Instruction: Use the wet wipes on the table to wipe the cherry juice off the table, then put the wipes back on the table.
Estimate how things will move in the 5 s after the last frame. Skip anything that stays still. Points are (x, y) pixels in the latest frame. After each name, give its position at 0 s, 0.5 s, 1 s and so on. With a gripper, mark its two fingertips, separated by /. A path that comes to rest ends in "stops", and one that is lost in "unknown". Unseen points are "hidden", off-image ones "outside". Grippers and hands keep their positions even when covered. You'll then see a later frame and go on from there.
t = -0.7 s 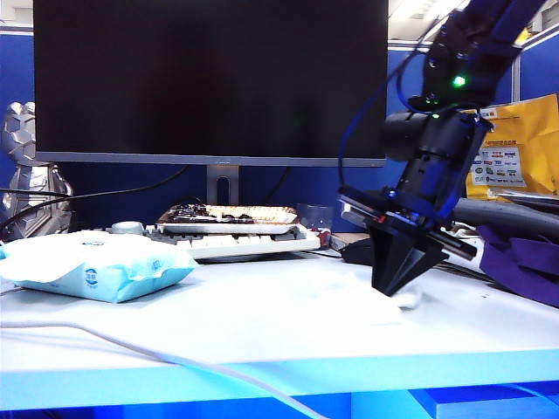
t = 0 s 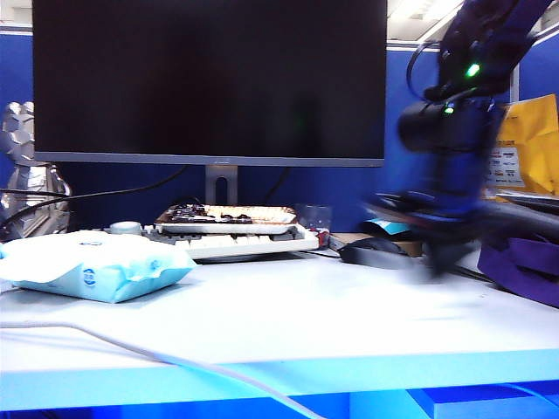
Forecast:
white wet wipe: (419, 295) (464, 295) (382, 303) (375, 301) (423, 296) (407, 299) (426, 302) (450, 299) stops
robot's right gripper: (416, 303)/(418, 304) (446, 305)/(448, 305) (378, 300)/(380, 301) (357, 304)/(359, 305) (456, 302)/(458, 302) (428, 309)/(430, 309) (412, 307)/(458, 304) (409, 289)/(469, 285) (395, 206)/(433, 206) (419, 8)/(421, 9) outside

